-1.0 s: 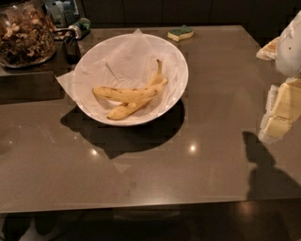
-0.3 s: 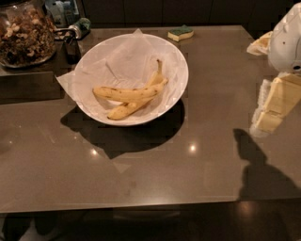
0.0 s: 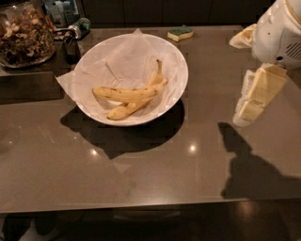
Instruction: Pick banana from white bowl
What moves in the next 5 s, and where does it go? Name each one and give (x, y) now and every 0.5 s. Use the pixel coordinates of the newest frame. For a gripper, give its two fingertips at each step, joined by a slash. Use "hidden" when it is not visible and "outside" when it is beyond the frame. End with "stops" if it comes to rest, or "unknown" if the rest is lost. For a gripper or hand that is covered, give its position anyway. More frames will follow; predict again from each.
robot gripper: (238, 123)/(230, 43) (224, 118)/(215, 39) (219, 115)/(210, 37) (194, 102)/(186, 28) (177, 97)/(168, 26) (163, 96)/(154, 29) (149, 95)/(141, 32) (139, 100)/(135, 41) (131, 100)/(129, 52) (126, 101)/(126, 65) (126, 112)/(127, 73)

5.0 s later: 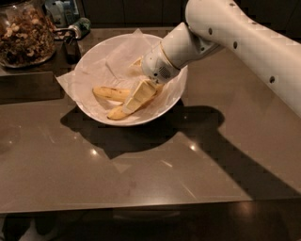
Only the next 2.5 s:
spotted yellow banana: (130, 94) (130, 94) (129, 95) (127, 89) (126, 80) (133, 75)
robot gripper: (126, 112)/(127, 73) (124, 112)/(125, 82) (123, 110)/(124, 88) (123, 101)/(123, 82) (124, 92)/(123, 72) (134, 90)/(134, 67)

